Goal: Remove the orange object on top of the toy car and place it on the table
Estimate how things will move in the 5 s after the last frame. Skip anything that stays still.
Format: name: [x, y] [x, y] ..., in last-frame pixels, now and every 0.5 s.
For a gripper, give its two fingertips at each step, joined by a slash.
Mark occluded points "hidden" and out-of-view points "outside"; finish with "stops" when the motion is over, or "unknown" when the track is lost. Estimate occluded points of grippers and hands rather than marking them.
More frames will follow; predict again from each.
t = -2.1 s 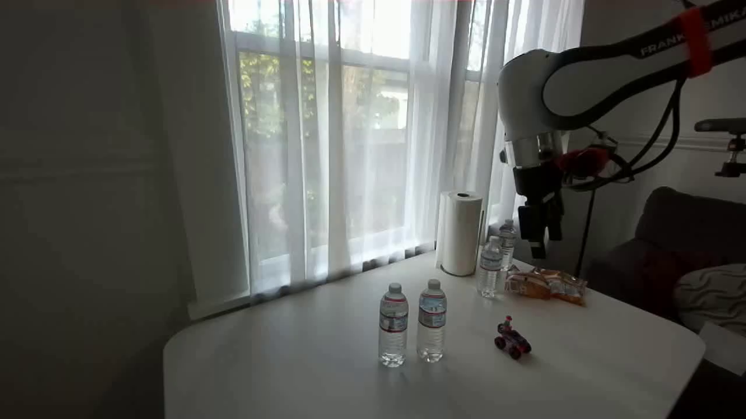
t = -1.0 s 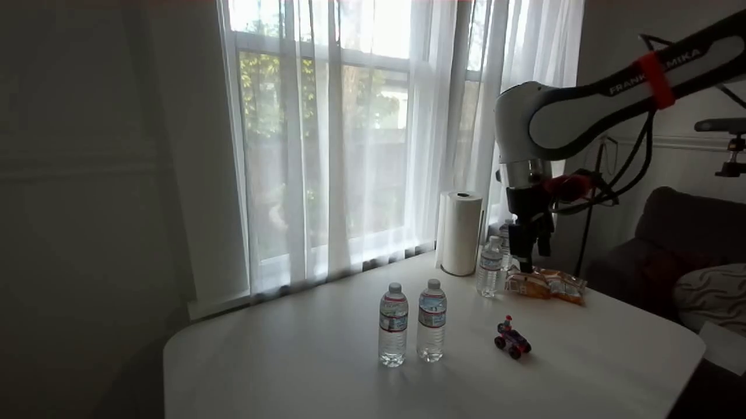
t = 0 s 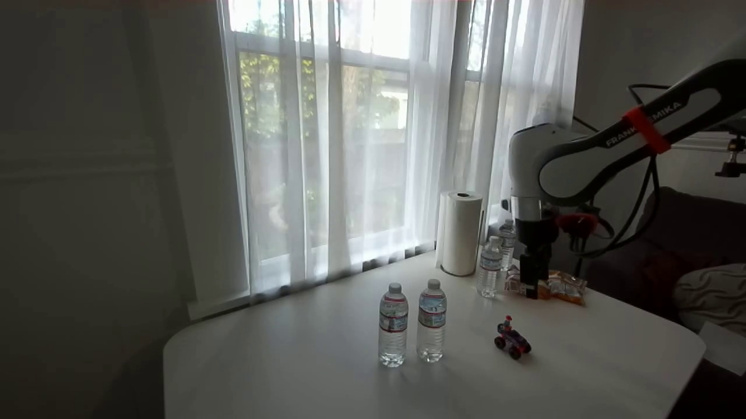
gripper: [543, 279]/[533, 297] [543, 279]/[532, 297] [542, 283]/[532, 301] [535, 290]/[523, 308] [530, 298]/[517, 314] [529, 299]/[516, 315] [531, 310]/[512, 324] [523, 309]/[503, 322] [514, 317]/[504, 324] [512, 316]/[502, 323] [507, 318]/[504, 321]

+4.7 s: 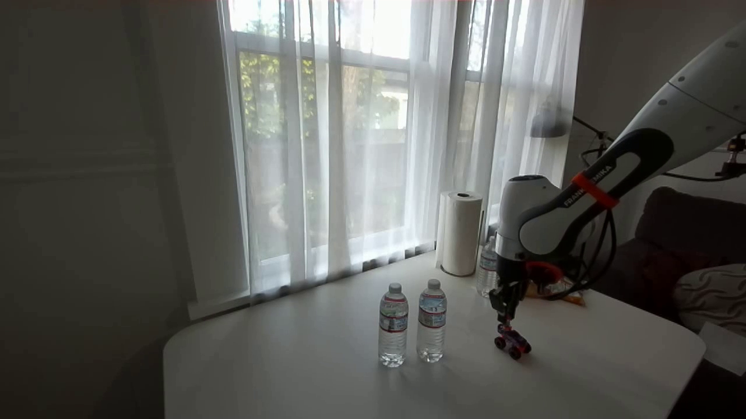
small orange toy figure: [508, 324] [507, 324] [507, 321] [517, 322] [537, 331] [551, 345] [553, 352] [549, 359] stops
gripper: [510, 317]/[502, 322] [507, 318]/[504, 320] [507, 317]/[504, 319] [516, 318]/[513, 320] [536, 326]/[534, 328] [552, 341]/[550, 343] [552, 346]/[550, 349] [548, 353]/[546, 355] [546, 357]/[544, 360] [545, 359]/[543, 362] [549, 355]/[538, 363]

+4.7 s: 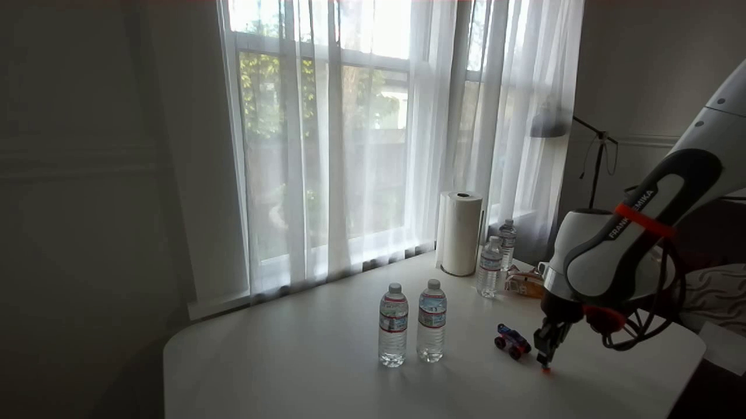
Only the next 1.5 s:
gripper: [546, 359]/[542, 362] [550, 352]/[536, 363] [554, 325]/[536, 341] [556, 301]/[538, 316]

